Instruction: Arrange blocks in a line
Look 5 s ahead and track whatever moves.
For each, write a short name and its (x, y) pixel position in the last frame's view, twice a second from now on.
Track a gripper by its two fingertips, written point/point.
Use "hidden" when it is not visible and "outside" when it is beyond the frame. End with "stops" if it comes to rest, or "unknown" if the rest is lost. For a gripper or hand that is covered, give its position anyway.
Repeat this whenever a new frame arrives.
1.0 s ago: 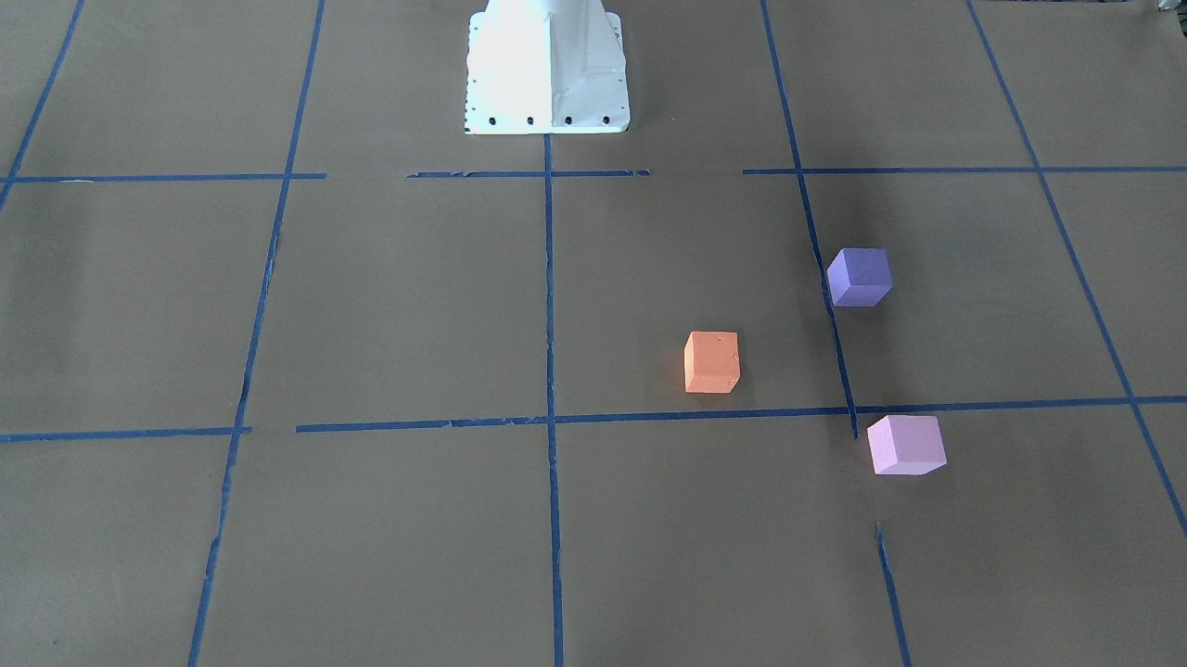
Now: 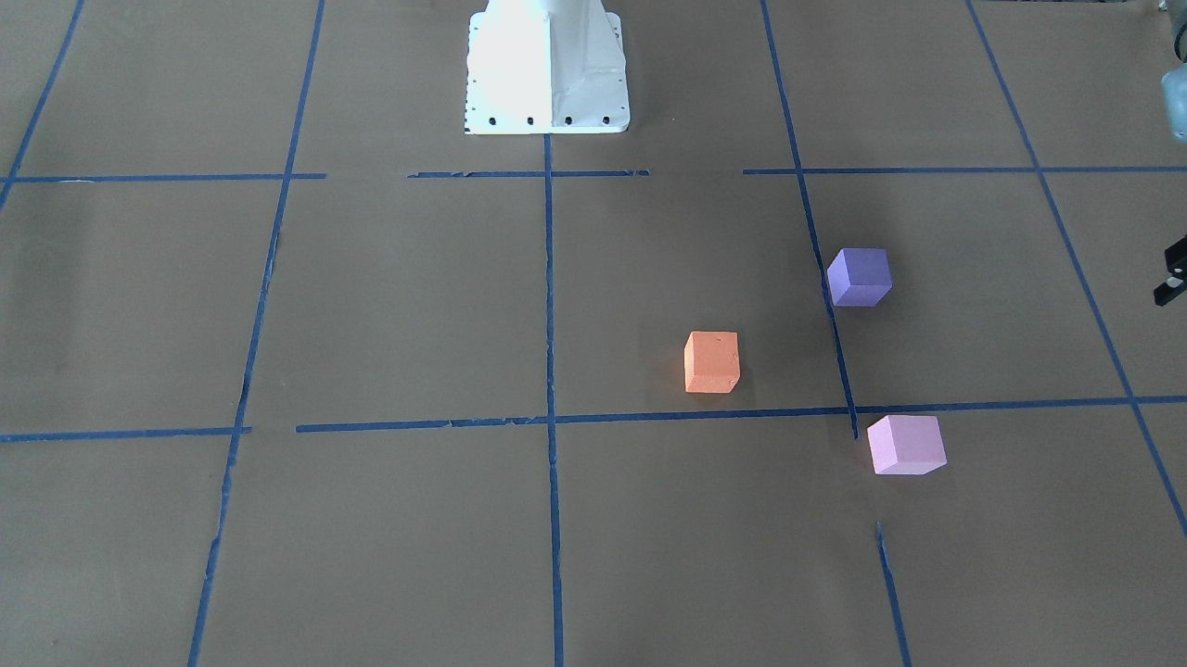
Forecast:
orange block: (712, 361) (712, 361) (712, 361) (712, 362) (710, 363) (766, 364) (831, 364) (888, 365) stops
black robot gripper: outside outside outside (718, 365)/(768, 365) (690, 365)/(740, 365) (743, 366)/(793, 366) (809, 368)/(859, 368) (868, 369)/(918, 369) outside outside outside

